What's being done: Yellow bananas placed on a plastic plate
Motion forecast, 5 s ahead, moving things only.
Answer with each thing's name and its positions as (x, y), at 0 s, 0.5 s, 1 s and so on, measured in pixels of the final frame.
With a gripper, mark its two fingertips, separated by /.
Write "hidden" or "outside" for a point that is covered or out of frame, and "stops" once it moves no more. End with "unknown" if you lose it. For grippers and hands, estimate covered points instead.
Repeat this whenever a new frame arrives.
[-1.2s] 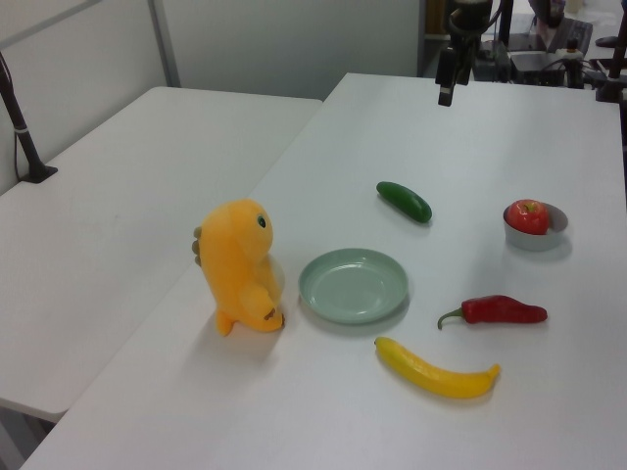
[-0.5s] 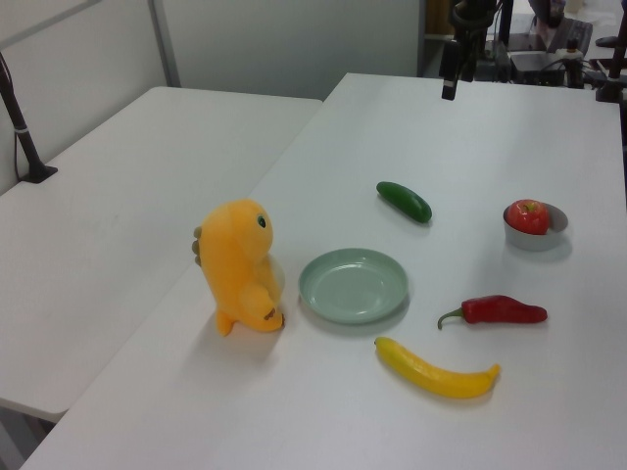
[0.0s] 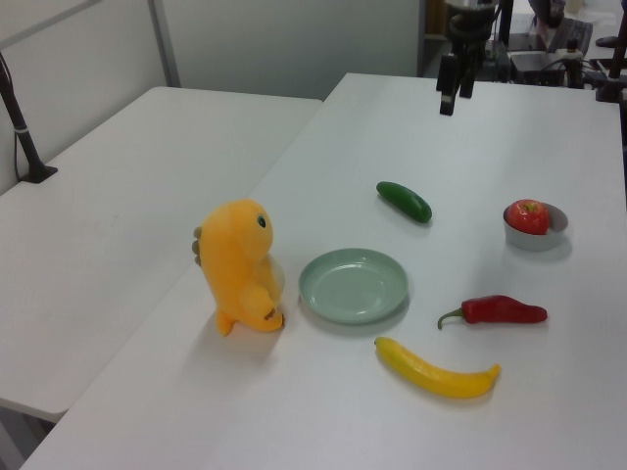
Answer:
yellow banana: (434, 375) (434, 375) (434, 375) (434, 375) (434, 375) (434, 375) (434, 375) (432, 375) (421, 368) (406, 341) (382, 282)
gripper: (464, 102)/(446, 118) (434, 171)/(409, 187) (430, 234)/(401, 254) (435, 282)/(408, 309) (434, 309)/(408, 339) (435, 335)/(410, 369) (433, 340)/(409, 374) (419, 361)/(407, 379) (412, 365)/(405, 376) (397, 337)/(389, 347) (373, 273)/(363, 280)

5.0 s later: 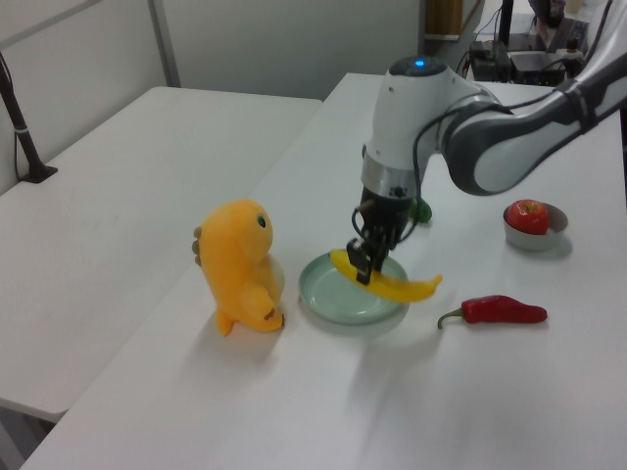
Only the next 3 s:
yellow banana: (382, 282) (368, 270) (361, 282) stops
gripper: (373, 273)/(363, 280) (355, 253)/(345, 259) (359, 245)/(330, 263) (388, 213)/(364, 239) (423, 153)/(403, 179) (449, 119)/(427, 142) (462, 110)/(444, 133)

